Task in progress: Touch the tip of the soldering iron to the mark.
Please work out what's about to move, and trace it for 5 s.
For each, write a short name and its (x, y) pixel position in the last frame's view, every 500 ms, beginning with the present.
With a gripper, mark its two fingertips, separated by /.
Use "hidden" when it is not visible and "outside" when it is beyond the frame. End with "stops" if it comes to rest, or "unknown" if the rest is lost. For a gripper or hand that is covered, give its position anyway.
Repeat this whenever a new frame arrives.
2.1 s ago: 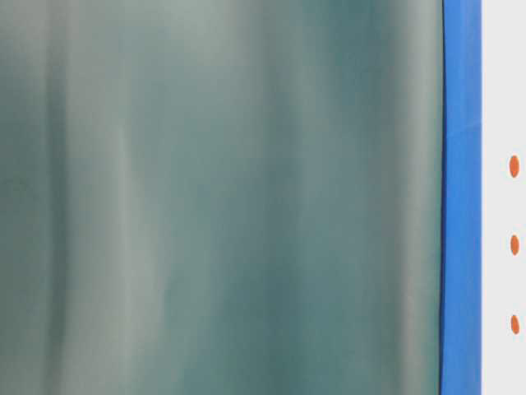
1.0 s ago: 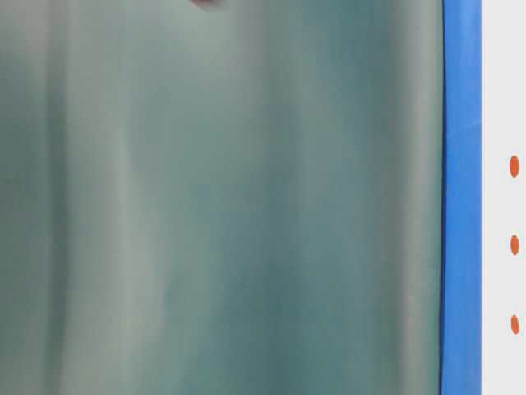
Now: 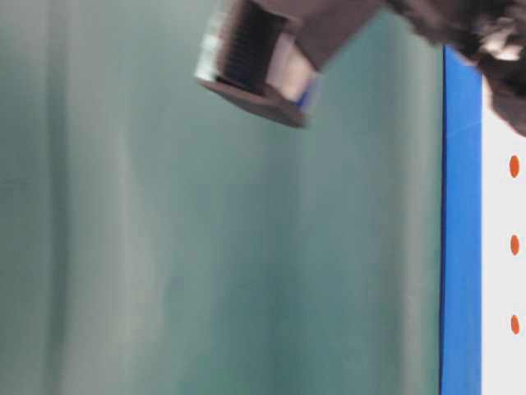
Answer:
red-handled soldering iron: hidden hidden hidden hidden hidden (367, 185) (344, 192) (339, 187) (370, 153) stops
black robot gripper: outside outside outside outside outside (396, 131)/(391, 146) (363, 160)/(358, 168) (356, 161)/(351, 167) (382, 123)/(377, 130) stops

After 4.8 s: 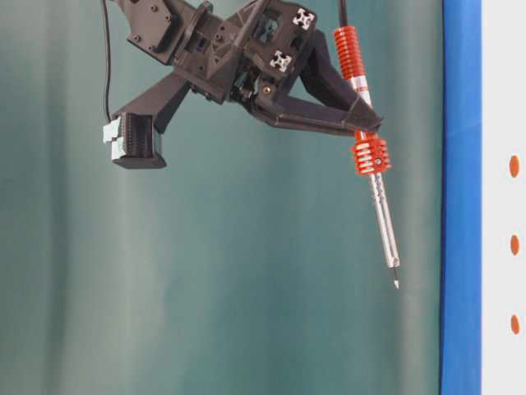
red-handled soldering iron: (370, 152) (379, 156) (439, 182) (465, 188) (473, 194) (479, 193) (481, 192) (481, 192) (481, 192) (398, 198) (362, 193)
black robot gripper: (382, 121)/(377, 129) (390, 125)/(385, 132) (450, 151)/(445, 160) (478, 156)/(473, 166) (486, 162)/(481, 172) (491, 159)/(486, 169) (493, 157)/(488, 168) (493, 157)/(488, 168) (493, 157)/(488, 168) (411, 167)/(407, 175) (376, 161)/(371, 170)

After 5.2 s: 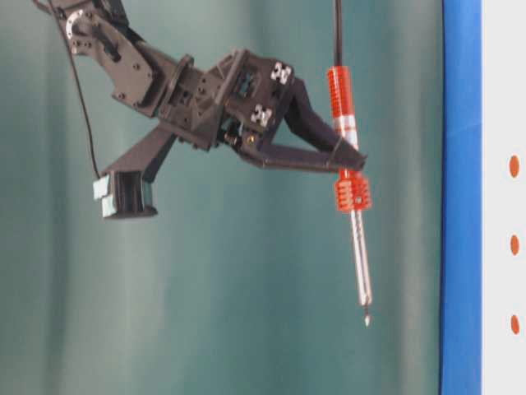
red-handled soldering iron: (352, 189) (356, 122) (357, 104) (358, 103) (365, 107) (441, 119) (470, 123) (476, 121) stops
black robot gripper: (366, 157)/(361, 166) (368, 88)/(364, 97) (369, 69)/(365, 79) (369, 68)/(365, 78) (377, 73)/(372, 82) (451, 86)/(447, 95) (481, 87)/(477, 98) (488, 85)/(484, 95) (489, 81)/(485, 93) stops

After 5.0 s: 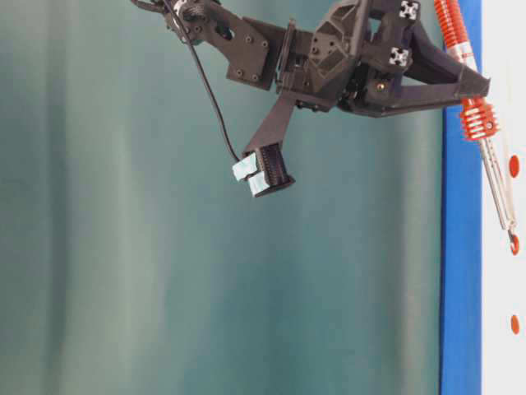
red-handled soldering iron: (478, 118) (448, 117) (337, 124) (343, 85) (349, 33) (350, 25) (352, 17) (394, 24) (444, 34) (475, 39) (477, 38)
black robot gripper: (490, 81)/(486, 92) (458, 82)/(453, 92) (348, 91)/(344, 100) (354, 51)/(349, 60) (359, 1)/(355, 8) (360, 1)/(356, 4) (361, 0)/(357, 1) (405, 1)/(400, 4) (456, 1)/(452, 9) (487, 1)/(483, 12) (490, 0)/(485, 11)

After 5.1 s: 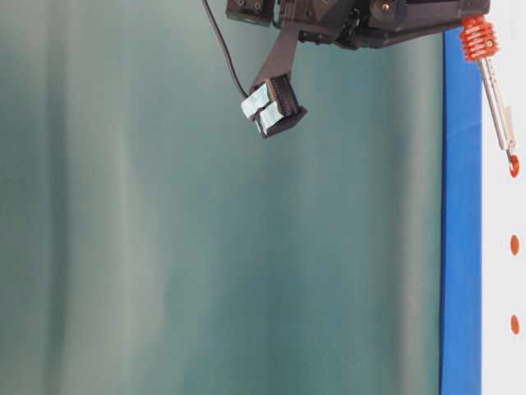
red-handled soldering iron: (478, 38) (478, 38) (435, 42) (357, 49) (364, 37) (394, 7) (440, 17) (471, 151) (501, 272) hidden hidden
black robot gripper: (490, 0)/(486, 11) (490, 0)/(486, 11) (448, 4)/(444, 15) (371, 13)/(366, 23) (376, 3)/(372, 14) outside outside (498, 101)/(492, 107) (524, 212)/(524, 221) outside outside

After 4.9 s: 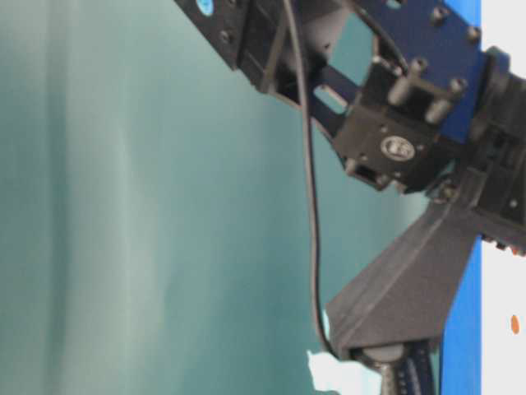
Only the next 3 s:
black robot gripper: outside outside outside (508, 207)/(479, 206) (421, 213)/(409, 217) outside outside

